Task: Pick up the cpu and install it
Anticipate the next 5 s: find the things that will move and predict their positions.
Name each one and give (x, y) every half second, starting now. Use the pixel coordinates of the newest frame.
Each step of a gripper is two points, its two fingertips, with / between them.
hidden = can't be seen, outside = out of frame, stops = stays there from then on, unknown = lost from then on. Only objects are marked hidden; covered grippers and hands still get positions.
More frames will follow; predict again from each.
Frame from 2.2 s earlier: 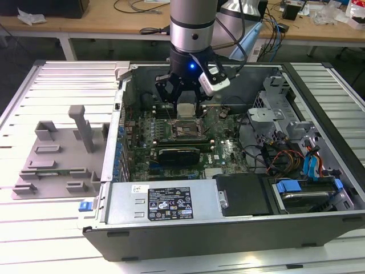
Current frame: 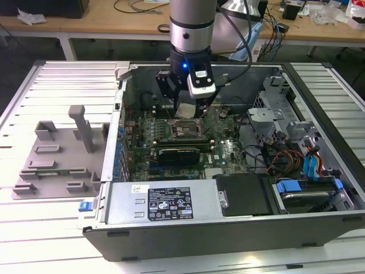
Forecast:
gripper: (196, 115)/(178, 112) (196, 116)/(178, 111) (196, 116)/(179, 111) (196, 117)/(179, 111) (196, 117)/(179, 111) (195, 118)/(180, 111) (195, 119)/(181, 111) (194, 121)/(182, 111) (193, 122)/(183, 111) (191, 124)/(185, 112) (190, 125)/(186, 113)

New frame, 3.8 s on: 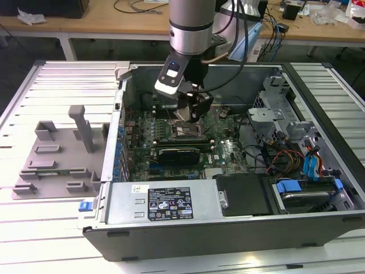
silver square CPU: (185, 114) (185, 115) (185, 116) (185, 116) (185, 116) (185, 118) (187, 119) (189, 121) stops
gripper: (193, 122)/(183, 111) (192, 123)/(184, 112) (190, 125)/(185, 112) (189, 125)/(186, 113) (189, 126)/(186, 113) (189, 126)/(186, 114) (190, 128)/(187, 116) (192, 130)/(189, 117) stops

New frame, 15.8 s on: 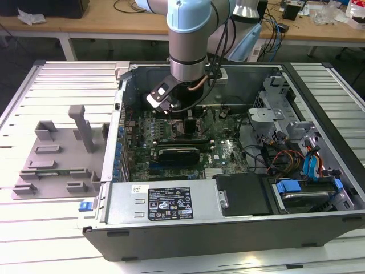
gripper: (188, 136)/(186, 121) (188, 136)/(186, 121) (188, 136)/(186, 121) (189, 134)/(186, 119) (189, 134)/(186, 119) (189, 133)/(186, 118) (188, 131)/(187, 121) (188, 128)/(187, 125) stops

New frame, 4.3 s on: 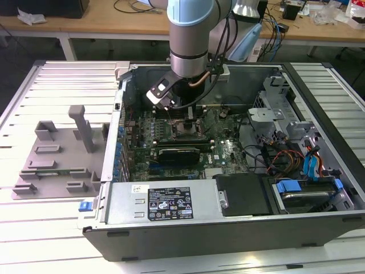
gripper: (188, 127)/(188, 127) (187, 128)/(187, 128) (187, 129)/(187, 128) (187, 127)/(187, 127) (188, 121)/(188, 120) (188, 117)/(188, 117) stops

